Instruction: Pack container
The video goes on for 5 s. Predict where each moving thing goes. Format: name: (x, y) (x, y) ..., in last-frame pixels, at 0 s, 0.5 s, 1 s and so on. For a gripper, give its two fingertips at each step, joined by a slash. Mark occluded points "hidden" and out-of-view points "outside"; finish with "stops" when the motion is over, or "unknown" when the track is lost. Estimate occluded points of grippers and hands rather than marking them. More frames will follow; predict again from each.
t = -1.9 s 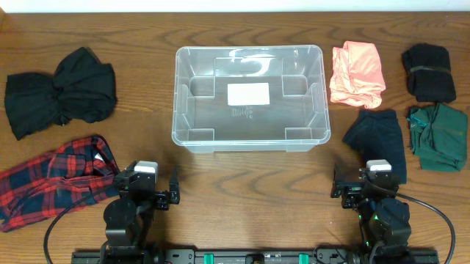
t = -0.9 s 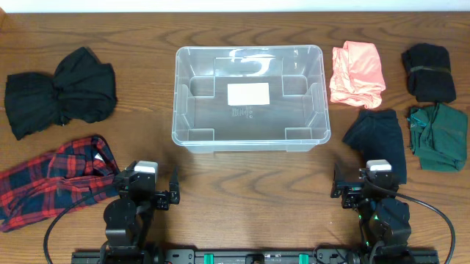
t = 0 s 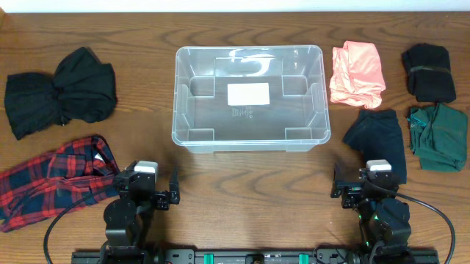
large black garment: (61, 94) (61, 94) (61, 94) (61, 94) (61, 94) (61, 94) (61, 94) (60, 94) (57, 93) (60, 89) (74, 65)
robot's left gripper: (137, 163)/(175, 167) (133, 163)/(171, 166) (142, 148)/(179, 153) (113, 117)/(157, 114) (119, 96)/(160, 99) (69, 90)/(111, 84) (77, 96)/(113, 99) (80, 105)/(112, 114) (90, 104)/(95, 106) (76, 81)/(78, 81) (50, 61)/(52, 60)

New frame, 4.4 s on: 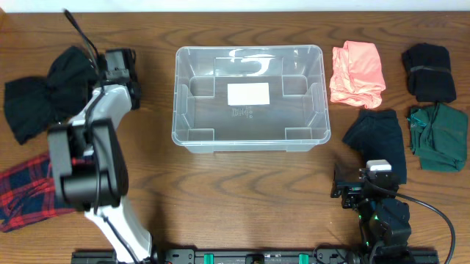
large black garment: (57, 94) (71, 70) (122, 57) (162, 52) (197, 56) (227, 61) (250, 66) (273, 71) (287, 69) (296, 69) (302, 72)
robot's left gripper: (83, 93)/(85, 93) (51, 59)/(54, 58) (97, 59)/(99, 58) (134, 59)/(137, 58) (159, 57)/(161, 56) (212, 65)/(214, 64) (248, 58)/(249, 57) (276, 60)/(277, 59) (296, 59)/(297, 59) (303, 62)/(304, 62) (309, 68)/(310, 69)

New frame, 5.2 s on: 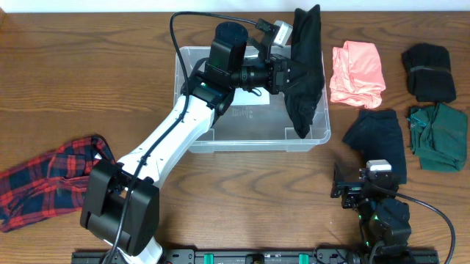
large black garment: (305, 73) (300, 79) (277, 89) (256, 94) (247, 94) (247, 94) (247, 94) (249, 103) (248, 110) stops
robot's left gripper: (312, 71)/(313, 71) (300, 76)/(302, 77) (269, 69)/(285, 70) (211, 42)/(230, 38) (200, 52)/(220, 53) (214, 63)/(234, 71) (216, 56)/(236, 62) (216, 81)/(233, 87) (213, 93)/(230, 100) (195, 66)/(232, 77) (87, 131)/(135, 117)

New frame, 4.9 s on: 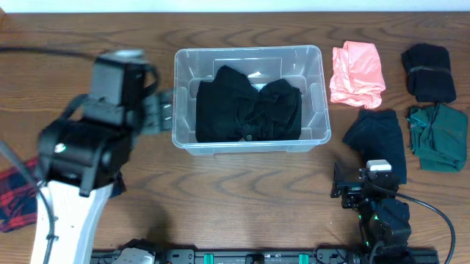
robot's left gripper: (103, 111)/(153, 105) (82, 165)/(115, 133) (72, 197)/(87, 155) (64, 194)/(89, 160) (73, 179)/(104, 155) (76, 165)/(111, 149) (58, 166)/(92, 147) (69, 187)/(85, 155) (56, 192)/(61, 154) (78, 214)/(75, 178) (86, 212)/(82, 179)

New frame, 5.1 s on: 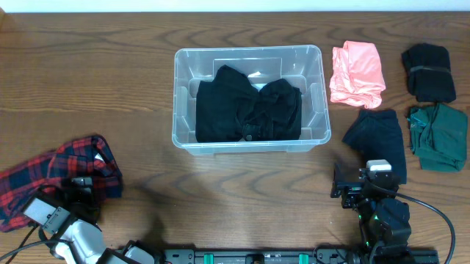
red plaid shirt: (59, 183) (60, 176) (85, 133) (112, 88) (168, 75) (206, 68) (220, 64) (229, 63) (238, 62) (239, 62) (258, 69)
robot's left gripper: (84, 211)/(81, 178) (79, 181)/(79, 179) (85, 141)/(85, 138) (109, 91)/(111, 89) (178, 86)/(180, 86) (207, 84)/(210, 83) (237, 70)/(240, 69) (249, 71)/(251, 69) (256, 72)/(259, 70) (256, 79)/(281, 59) (276, 83)/(305, 68)

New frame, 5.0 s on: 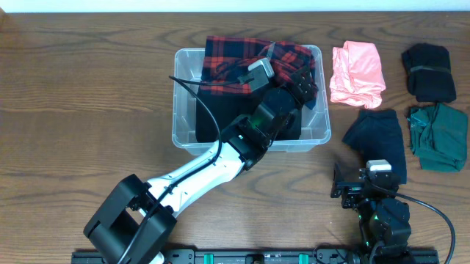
red plaid shirt: (258, 69) (256, 73) (253, 81) (253, 84) stops
robot's left gripper: (276, 83)/(305, 68) (270, 98)/(298, 81) (258, 104)/(284, 82) (250, 91)/(288, 93) (197, 62)/(236, 61) (206, 65)/(241, 68) (203, 80)/(235, 84) (202, 81)/(230, 84) (200, 47)/(218, 49) (204, 54)/(219, 55) (211, 55)/(223, 57)

